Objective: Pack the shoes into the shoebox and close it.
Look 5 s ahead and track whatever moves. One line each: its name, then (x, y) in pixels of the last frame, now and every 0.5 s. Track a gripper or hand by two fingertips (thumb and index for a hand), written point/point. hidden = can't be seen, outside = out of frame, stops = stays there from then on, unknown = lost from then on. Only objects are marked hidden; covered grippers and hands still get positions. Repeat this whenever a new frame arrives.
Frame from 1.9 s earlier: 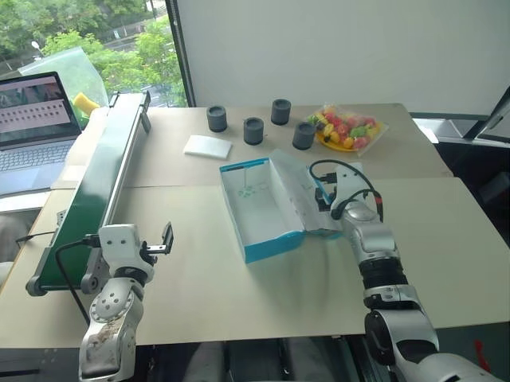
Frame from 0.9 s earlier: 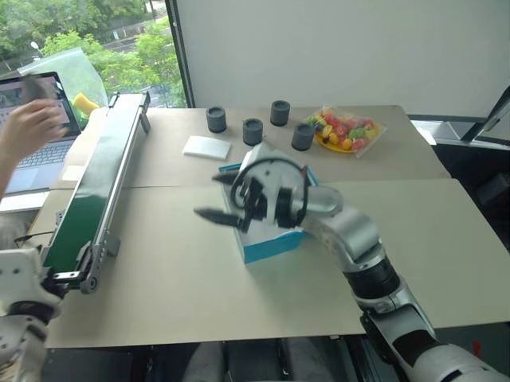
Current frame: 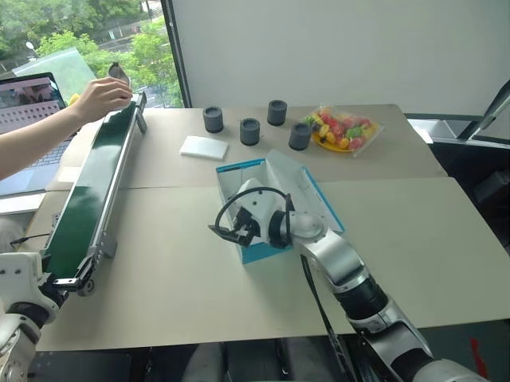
grey sneaker with white sole: (116, 86) (38, 106) (30, 148) (93, 95) (116, 102) (111, 126) (102, 147) (90, 177) (76, 213) (67, 231) (84, 215)
left gripper: (46, 255)/(92, 252) (48, 256)/(94, 253) (48, 257)/(94, 254) (47, 256)/(93, 253) (47, 255)/(93, 253) (45, 256)/(91, 254) (45, 255)/(91, 252) (44, 255)/(89, 254) (42, 252)/(87, 253) (44, 251)/(87, 251) (71, 235)/(101, 236)
right gripper: (208, 226)/(228, 199) (210, 226)/(229, 200) (210, 225)/(229, 199) (209, 225)/(228, 199) (209, 225)/(229, 199) (211, 224)/(229, 200) (213, 225)/(230, 201) (213, 224)/(230, 200) (213, 224)/(230, 200) (213, 222)/(231, 199) (213, 213)/(231, 196)
human hand on the left: (114, 83)/(129, 84) (33, 100)/(49, 100) (26, 143)/(40, 142) (90, 90)/(104, 92) (26, 111)/(37, 108) outside outside outside outside outside outside

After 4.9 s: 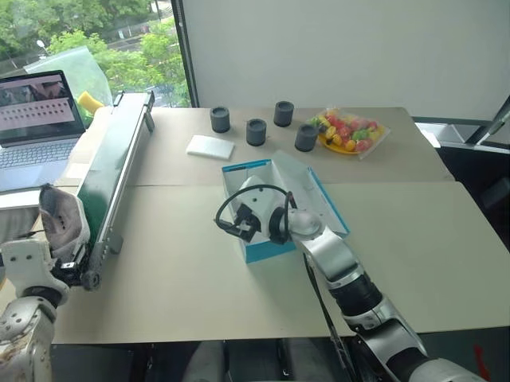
grey sneaker with white sole: (65, 224) (160, 177) (211, 166) (219, 170) (229, 171) (258, 181) (268, 194) (265, 202) stops
left gripper: (52, 244)/(83, 244) (146, 200)/(175, 205) (195, 189)/(222, 197) (200, 191)/(228, 201) (198, 195)/(226, 210) (195, 208)/(225, 232) (197, 212)/(227, 242) (199, 214)/(228, 244) (176, 218)/(208, 243) (124, 224)/(164, 239) (73, 231)/(120, 235)
right gripper: (214, 220)/(232, 198) (211, 182)/(227, 189) (207, 158)/(220, 176) (211, 155)/(218, 167) (225, 160)/(229, 168) (254, 173)/(258, 179) (263, 186)/(267, 191) (253, 182)/(256, 187) (242, 177)/(244, 181) (229, 196)/(232, 199) (216, 215)/(219, 217)

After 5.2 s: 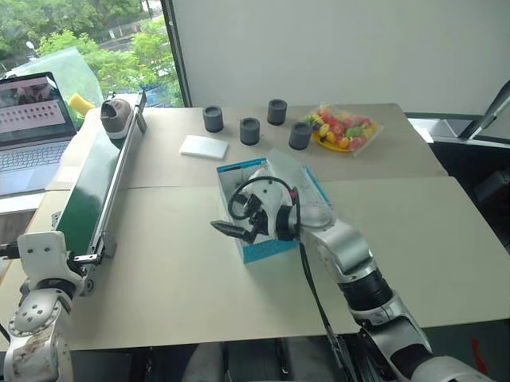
grey sneaker with white sole: (116, 118) (108, 138) (99, 164) (85, 197) (107, 185) (137, 161) (215, 166) (231, 160) (229, 147) (260, 146) (254, 209)
left gripper: (53, 234)/(103, 233) (51, 238)/(100, 238) (53, 240)/(102, 240) (49, 242)/(97, 243) (79, 215)/(119, 217) (116, 180)/(146, 185) (189, 182)/(219, 192) (204, 179)/(234, 191) (193, 177)/(234, 192) (198, 220)/(228, 244) (205, 225)/(232, 253)
right gripper: (210, 223)/(214, 224) (213, 228)/(216, 229) (209, 222)/(212, 224) (210, 221)/(212, 223) (206, 204)/(209, 207) (202, 182)/(206, 188) (218, 160)/(224, 173) (228, 155)/(232, 165) (233, 142)/(237, 152) (258, 144)/(261, 150) (250, 197)/(254, 203)

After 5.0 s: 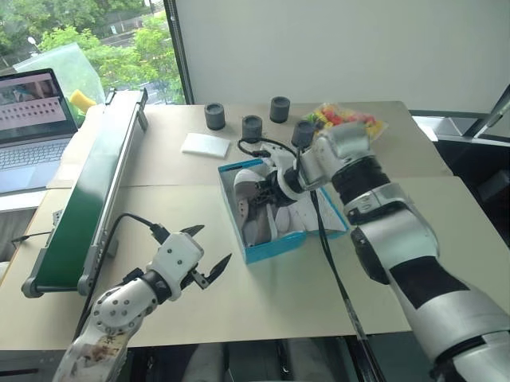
blue shoebox: (274, 208) (273, 212) (276, 212) (272, 212) (276, 210) (265, 199) (261, 197) (269, 202) (269, 205) (273, 205) (266, 212)
grey sneaker with white sole: (269, 205) (269, 207) (271, 207) (267, 207) (272, 206) (262, 195) (256, 192) (264, 195) (265, 197) (268, 198) (261, 204)
grey sneaker with white sole: (254, 209) (253, 222) (257, 223) (253, 223) (259, 221) (253, 212) (249, 210) (257, 215) (258, 217) (261, 218) (253, 225)
left gripper: (205, 225)/(232, 253) (211, 228)/(239, 255) (217, 222)/(244, 251) (217, 224)/(241, 253) (212, 223)/(236, 253) (208, 221)/(232, 251) (206, 218)/(230, 249) (206, 218)/(231, 247) stops
right gripper: (250, 197)/(254, 203) (246, 202)/(251, 208) (250, 166)/(253, 169) (302, 250)/(304, 253) (311, 238)/(314, 240) (319, 168)/(324, 167) (313, 145)/(317, 145) (289, 217)/(292, 219) (266, 246)/(269, 249) (269, 226)/(272, 229) (262, 251)/(265, 255)
human hand on the left: outside outside outside outside outside outside outside (73, 130)/(81, 127) (33, 127)/(45, 123) (65, 132)/(75, 129) (57, 143)/(69, 140)

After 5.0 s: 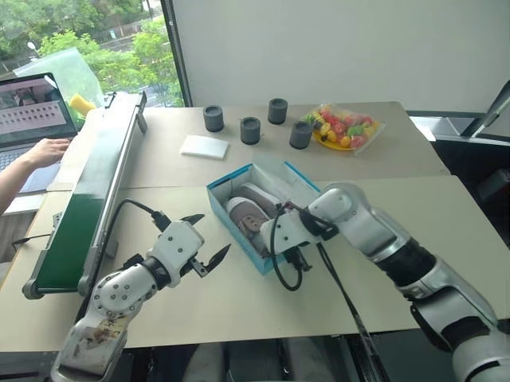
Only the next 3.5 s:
blue shoebox: (266, 212) (260, 220) (269, 220) (269, 220) (261, 218) (260, 199) (246, 207) (246, 207)
grey sneaker with white sole: (261, 204) (255, 214) (265, 215) (265, 215) (259, 213) (250, 205) hidden hidden
grey sneaker with white sole: (253, 225) (241, 232) (249, 231) (249, 231) (245, 228) (239, 224) hidden hidden
left gripper: (205, 214)/(231, 244) (205, 214)/(229, 245) (205, 217)/(230, 245) (201, 219)/(226, 247) (202, 216)/(226, 246) (191, 213)/(218, 243) (152, 206)/(187, 230) (161, 213)/(194, 239)
right gripper: (262, 251)/(265, 255) (237, 255)/(240, 259) (304, 245)/(307, 248) (300, 269)/(304, 272) (297, 241)/(301, 243) (308, 194)/(312, 192) (239, 178)/(241, 181) (218, 185)/(222, 188)
human hand on the left: (57, 143)/(69, 140) (4, 149)/(14, 145) (1, 146)/(5, 140) (2, 166)/(8, 162) (37, 159)/(49, 154) (51, 162)/(60, 158) outside outside

